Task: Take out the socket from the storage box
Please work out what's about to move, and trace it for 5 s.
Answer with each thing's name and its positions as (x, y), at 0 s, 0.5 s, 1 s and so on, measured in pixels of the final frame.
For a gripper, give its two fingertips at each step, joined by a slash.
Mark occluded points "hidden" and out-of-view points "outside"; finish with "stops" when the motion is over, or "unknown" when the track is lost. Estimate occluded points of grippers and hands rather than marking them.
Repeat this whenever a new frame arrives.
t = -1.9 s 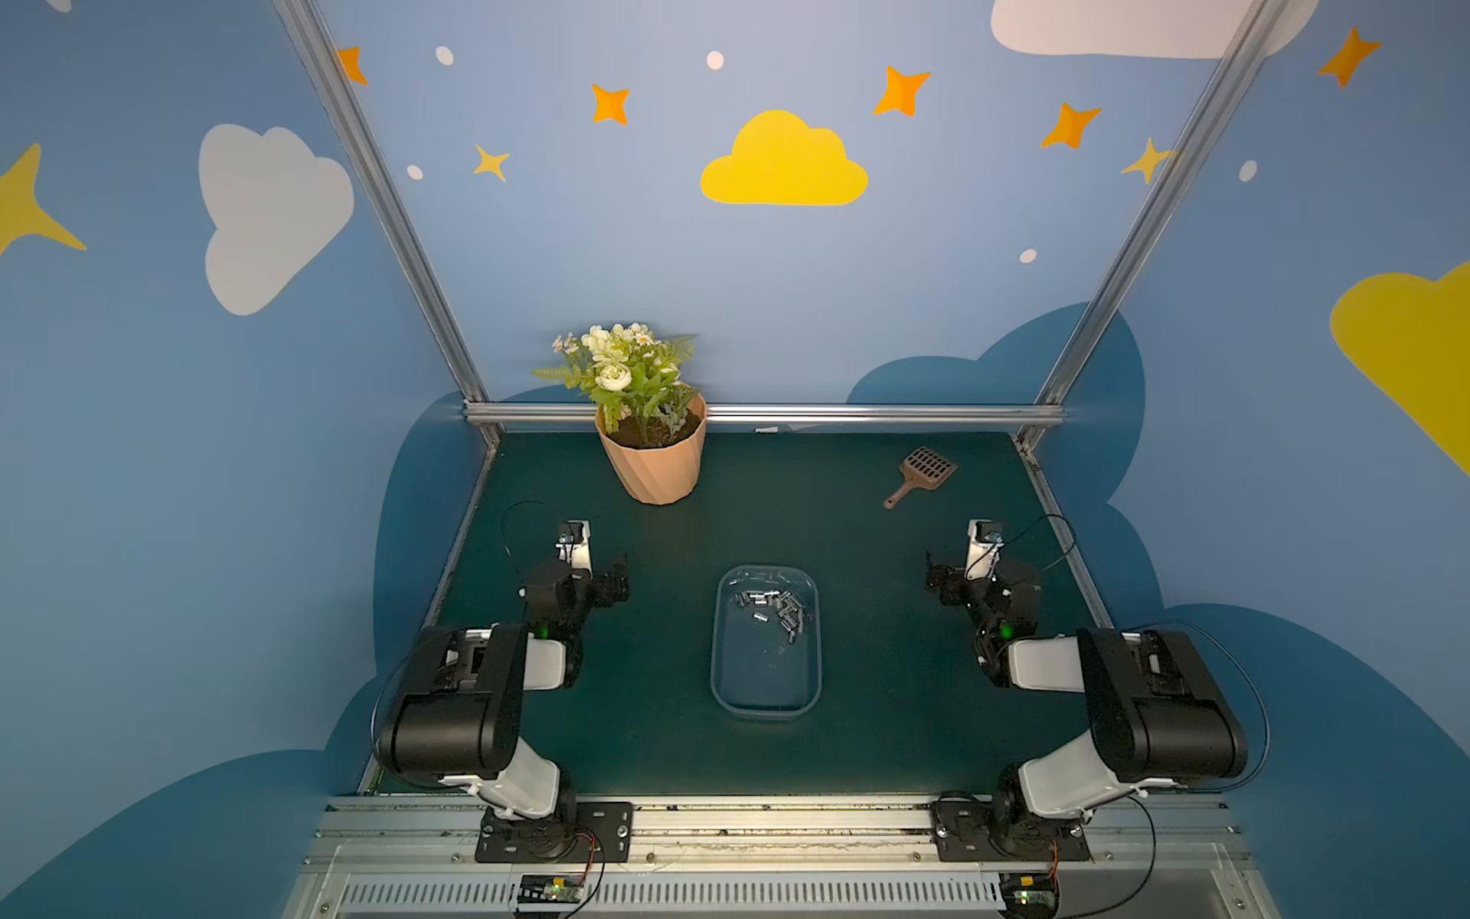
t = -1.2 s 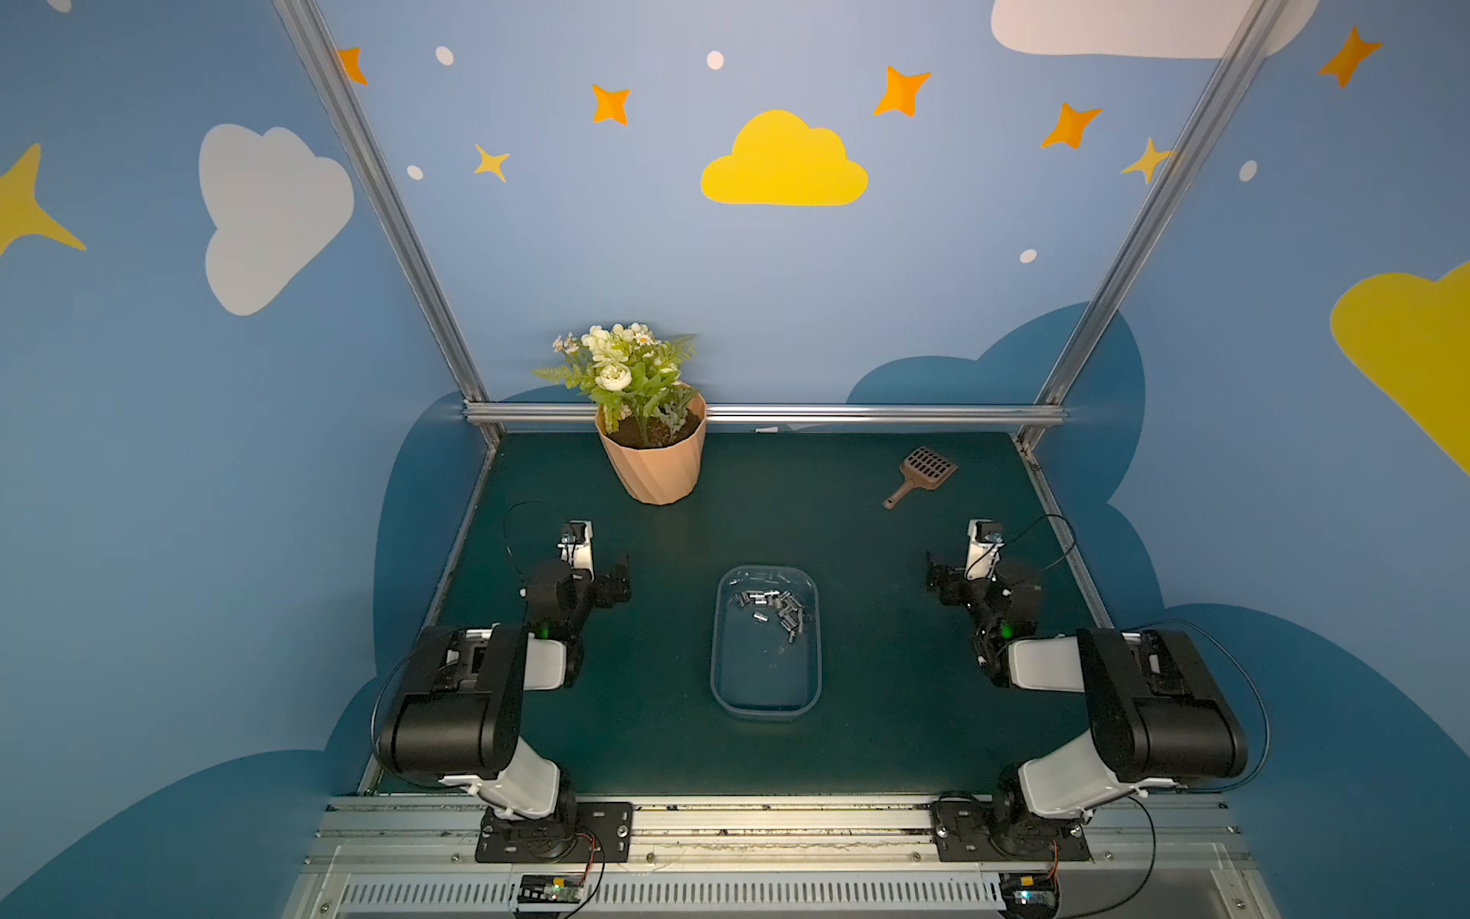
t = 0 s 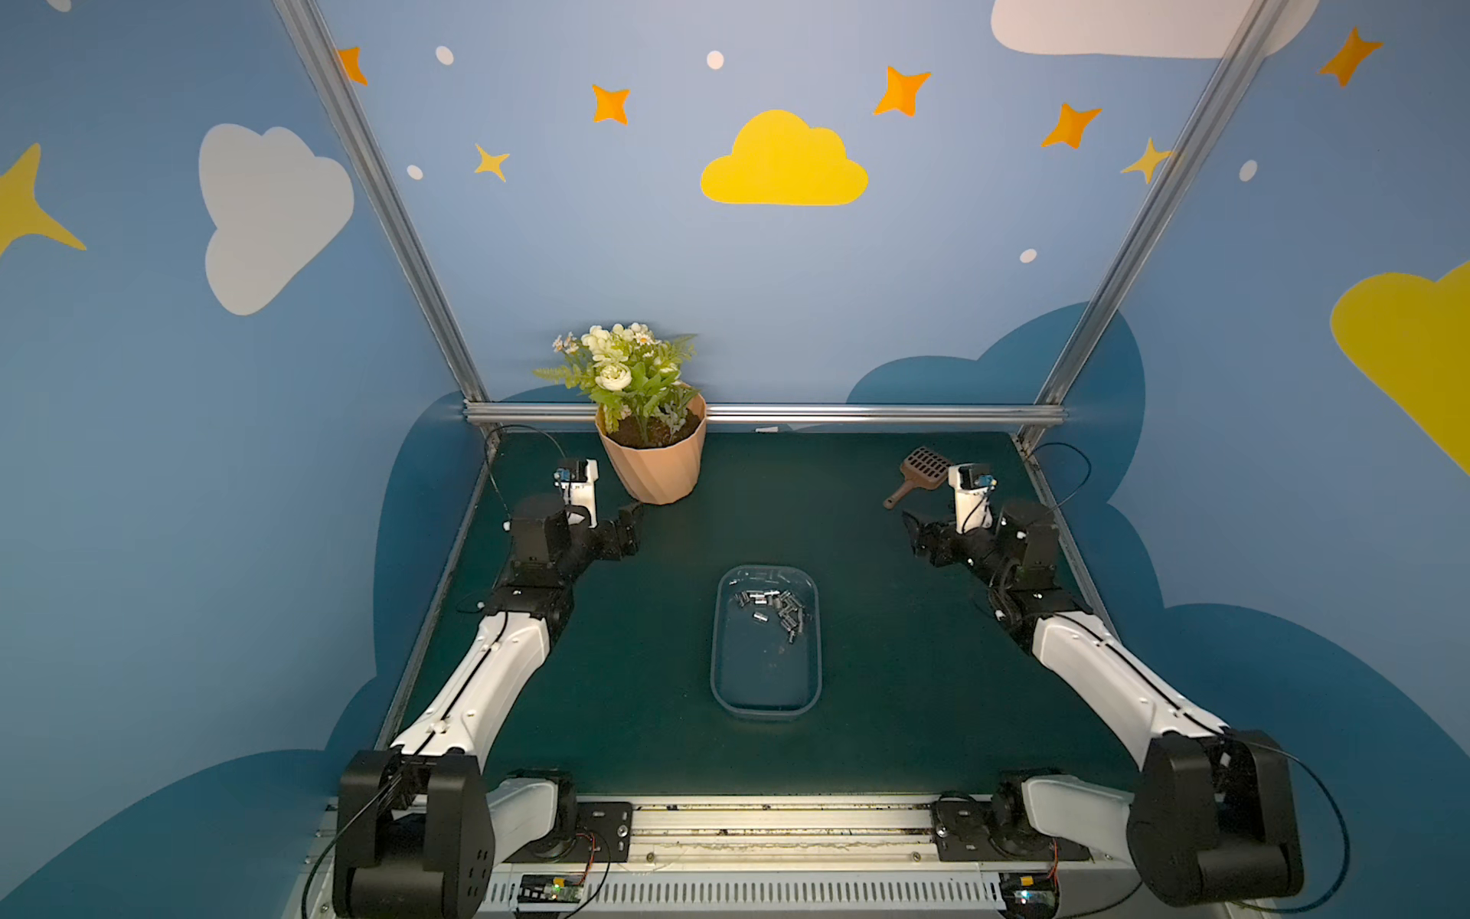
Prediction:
left gripper: (641, 505)/(636, 524) (677, 548)/(671, 566) (689, 567)/(682, 585) (685, 570)/(678, 588) (682, 573)/(675, 591) (682, 577)/(675, 594) (682, 580)/(675, 596) stops
right gripper: (910, 531)/(903, 512) (832, 583)/(826, 566) (793, 609)/(785, 594) (779, 618)/(769, 605) (767, 625)/(756, 614) (765, 623)/(757, 615) (764, 618)/(757, 611) (763, 611)/(756, 604) (803, 587)/(796, 580) (830, 580)/(823, 573) (834, 590)/(827, 583)

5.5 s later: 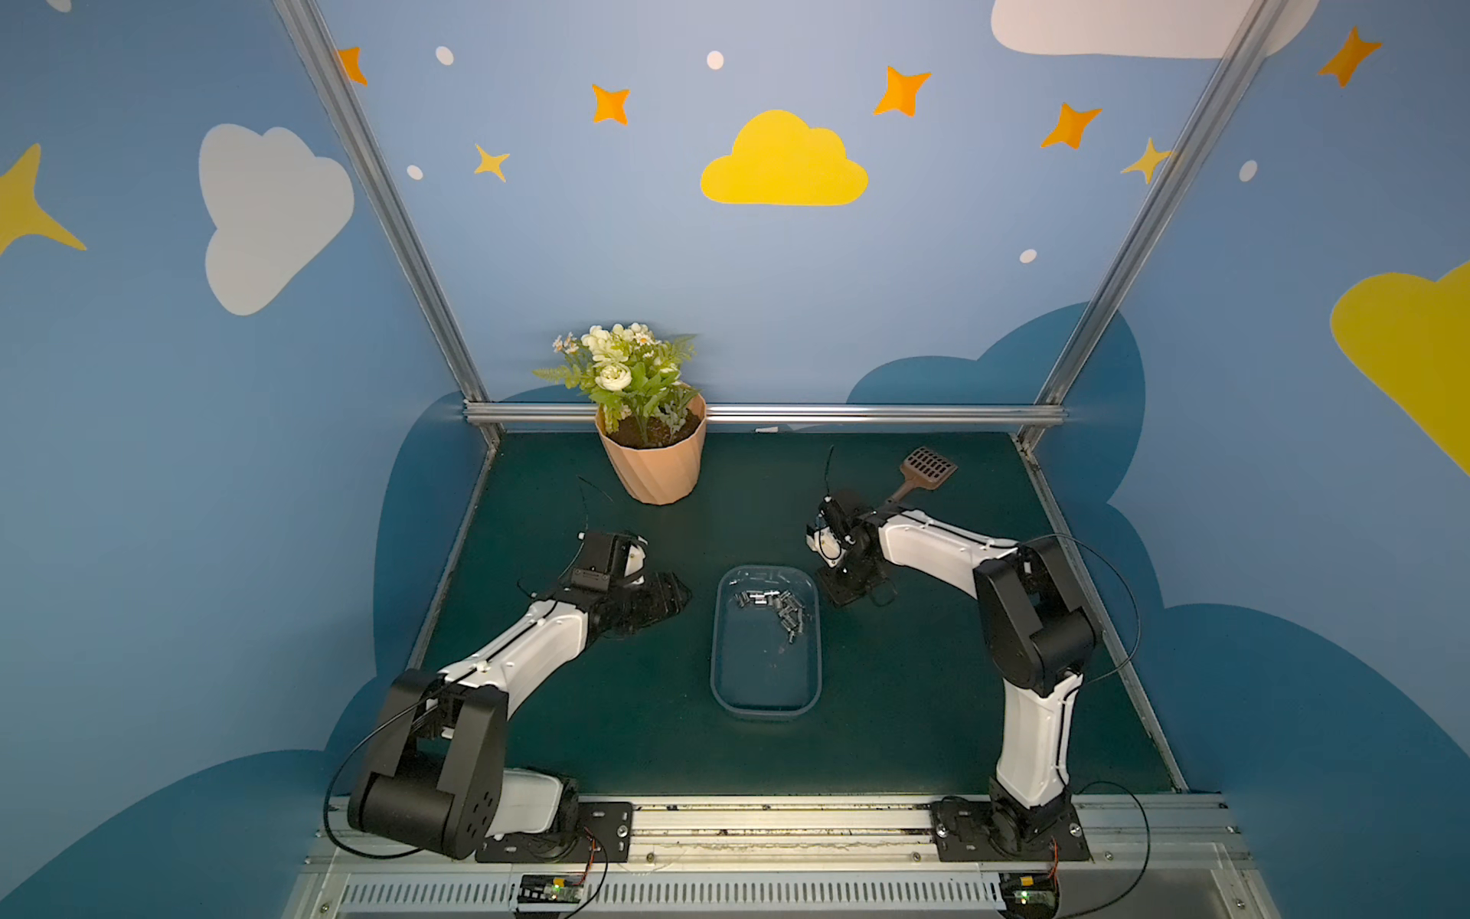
left gripper: (691, 590)/(684, 604) (691, 590)/(684, 604) (694, 590)/(687, 604) (706, 580)/(699, 596) (745, 579)/(737, 596) (781, 600)/(770, 612) (792, 617)/(778, 625) (792, 622)/(779, 627) (788, 624)/(779, 627) (784, 619)/(777, 621) (781, 608)/(774, 610)
right gripper: (838, 600)/(831, 593) (838, 600)/(831, 593) (841, 602)/(829, 590) (843, 596)/(832, 584) (855, 583)/(844, 571) (870, 601)/(860, 589) stops

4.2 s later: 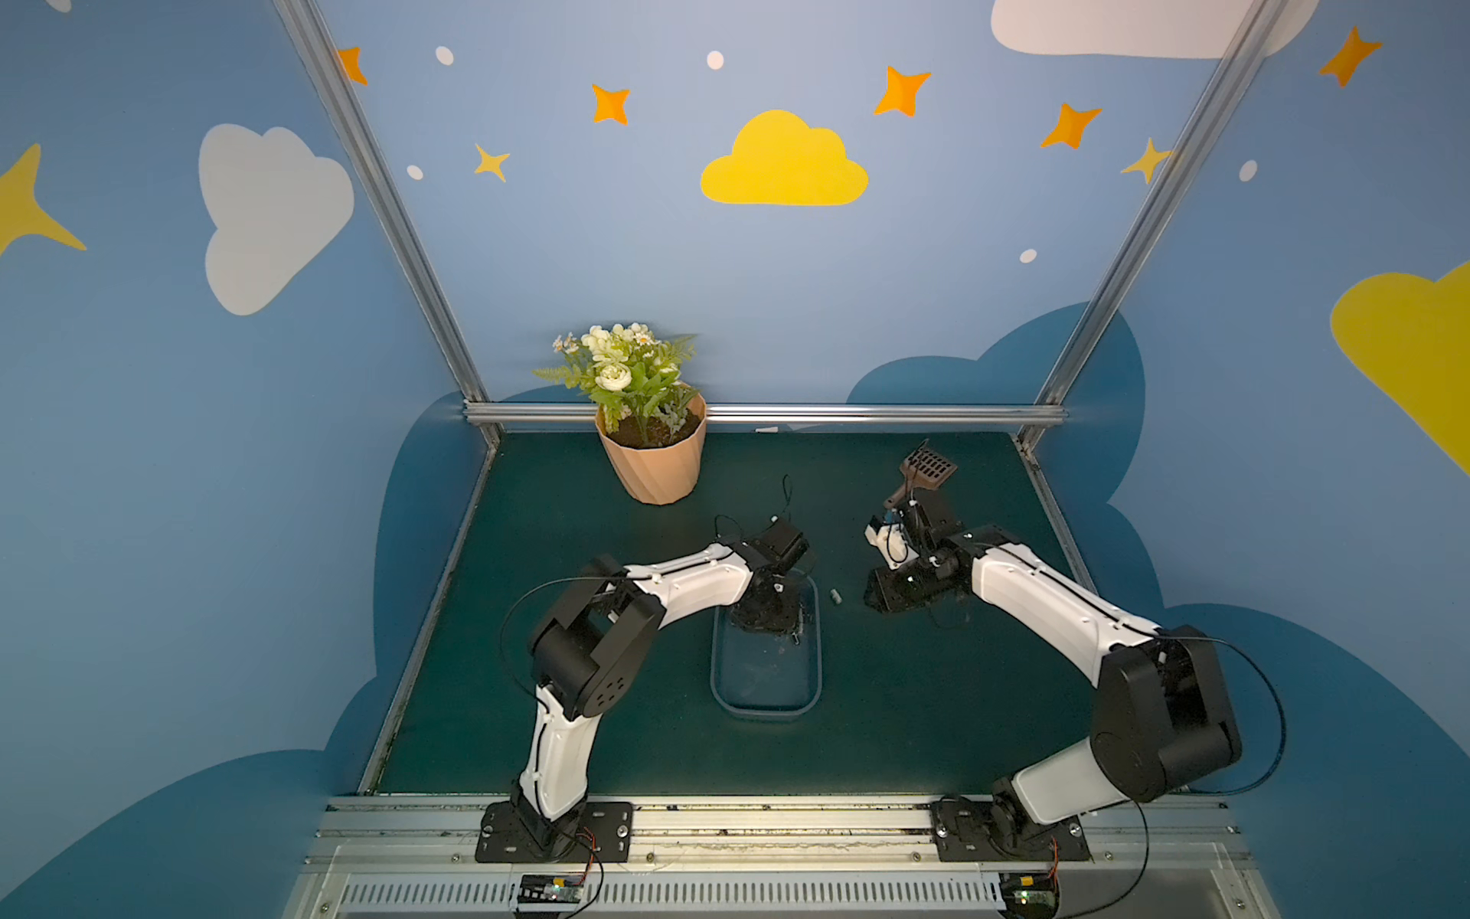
left gripper: (786, 625)/(779, 627) (783, 614)/(776, 617) (780, 604)/(773, 606) (761, 599)/(754, 601) (717, 603)/(709, 605) (673, 607)/(664, 609) (674, 607)/(664, 609) (675, 607)/(666, 609) (679, 607)/(662, 609) (676, 601)/(658, 603) (675, 580)/(658, 585)

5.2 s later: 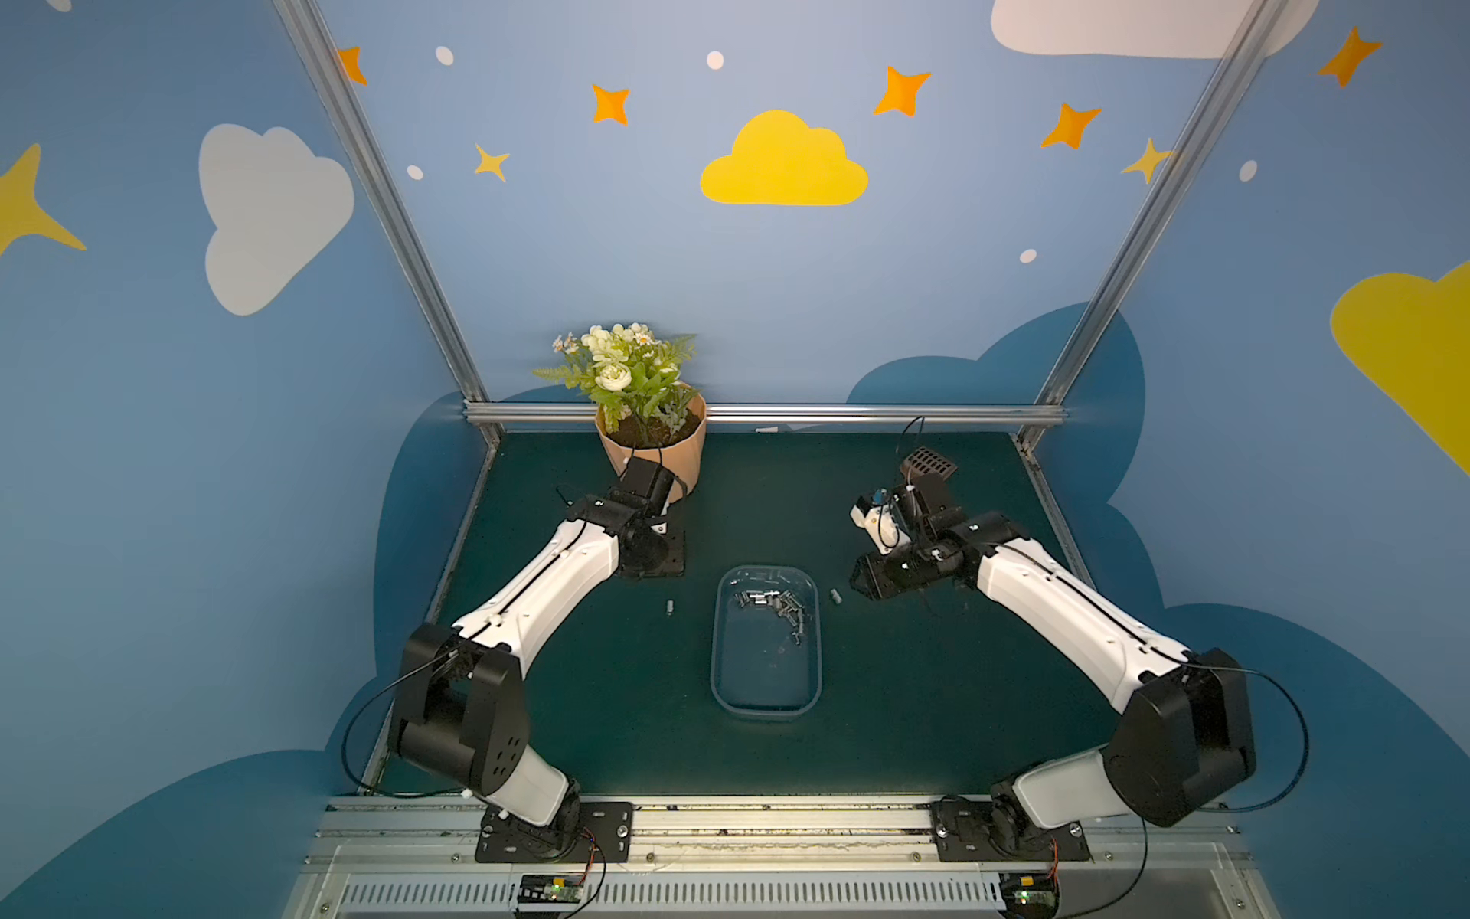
left gripper: (675, 567)/(659, 574) (677, 589)/(663, 597) (680, 599)/(667, 608) stops
right gripper: (861, 595)/(852, 584) (824, 603)/(813, 592) (795, 611)/(783, 601) (786, 619)/(774, 610) (790, 634)/(778, 624) (794, 644)/(782, 635) (795, 648)/(786, 639) (792, 648)/(786, 643) (791, 644)/(784, 639) (799, 629)/(792, 624) (840, 580)/(833, 576)

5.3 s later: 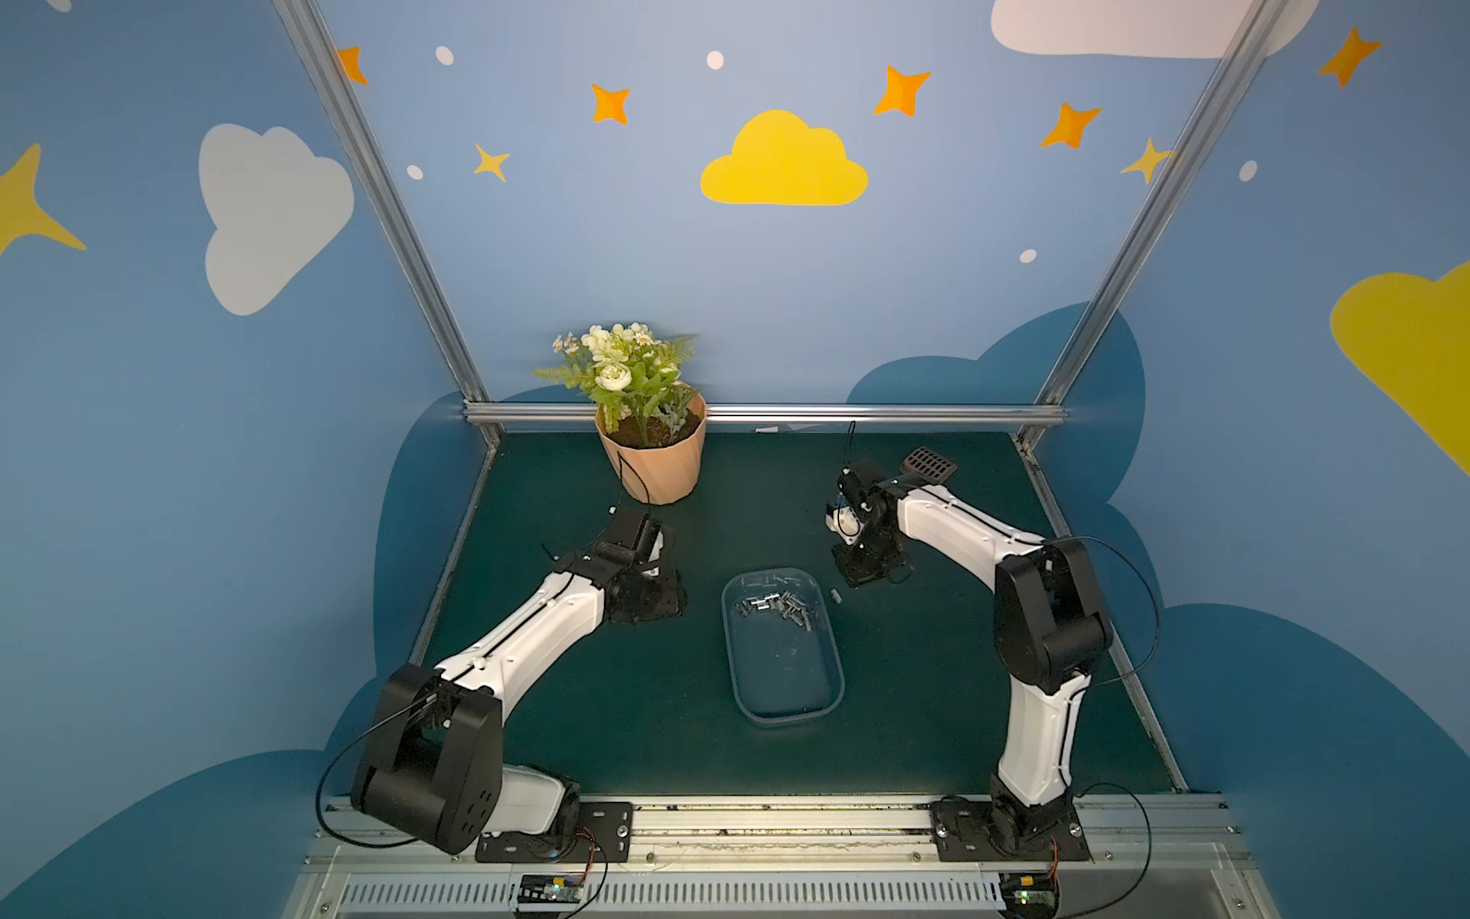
left gripper: (682, 607)/(668, 616) (682, 607)/(668, 616) (682, 607)/(668, 616) (682, 607)/(668, 616) (684, 607)/(671, 616) (685, 607)/(671, 616) (686, 607)/(672, 616) (695, 607)/(681, 616) (734, 611)/(721, 619) (774, 614)/(760, 622) (792, 616)/(778, 622)
right gripper: (852, 584)/(845, 579) (852, 597)/(845, 593) (852, 597)/(845, 593) (852, 597)/(845, 593) (857, 597)/(843, 590) (858, 594)/(844, 587) (858, 591)/(845, 584) (861, 588)/(848, 581) (872, 587)/(859, 579) (882, 586)/(871, 577) (887, 590)/(875, 581)

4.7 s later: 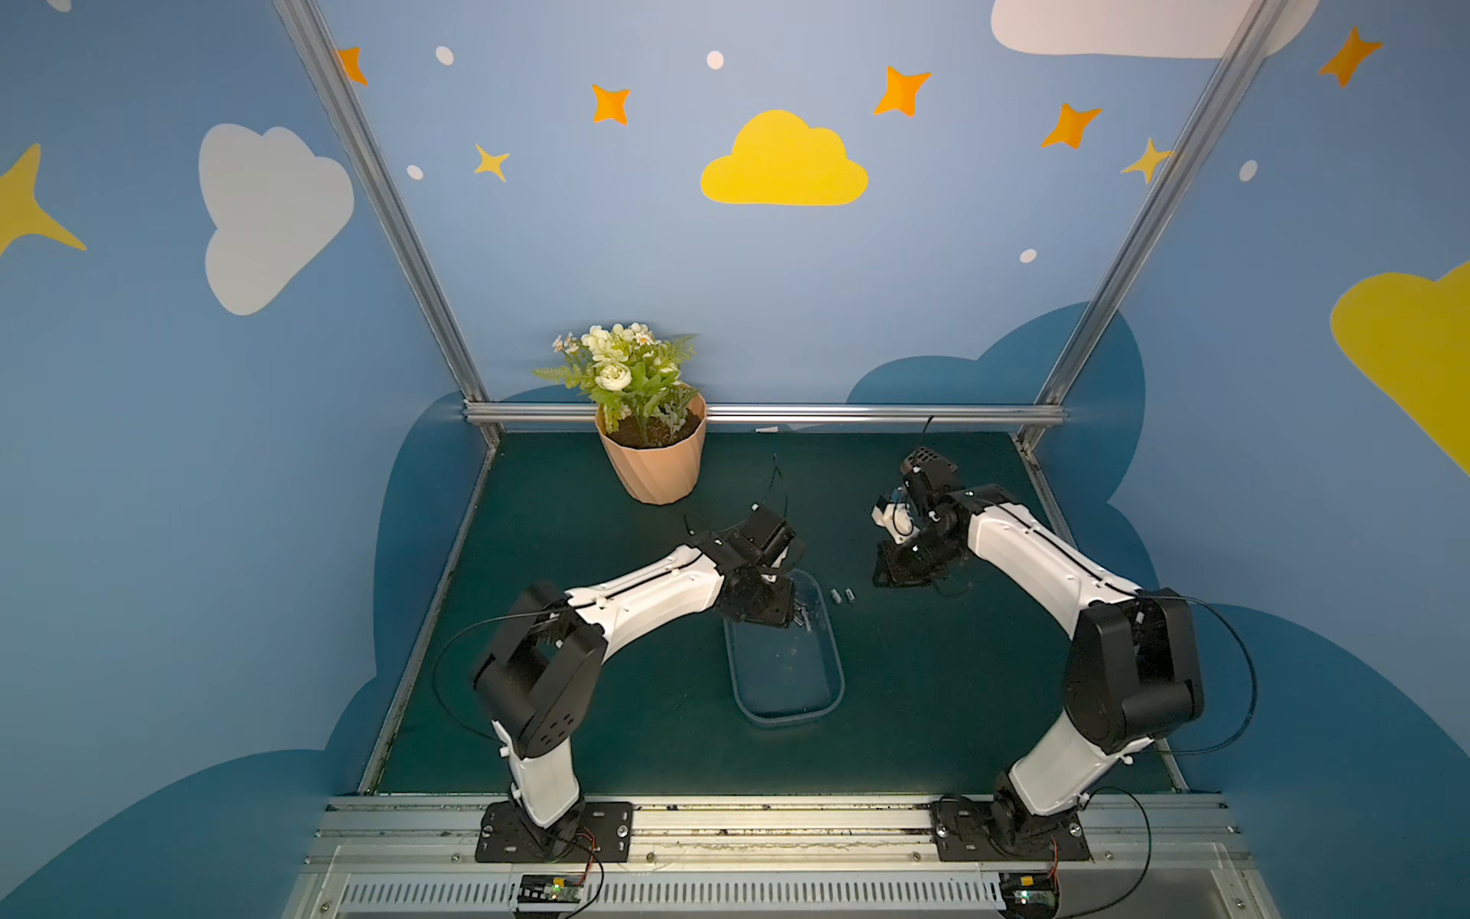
left gripper: (790, 616)/(776, 623) (794, 617)/(780, 621) (797, 618)/(783, 620) (793, 618)/(785, 620) (784, 622)/(777, 625) (736, 595)/(729, 597) (702, 595)/(694, 597) (694, 611)/(684, 614) stops

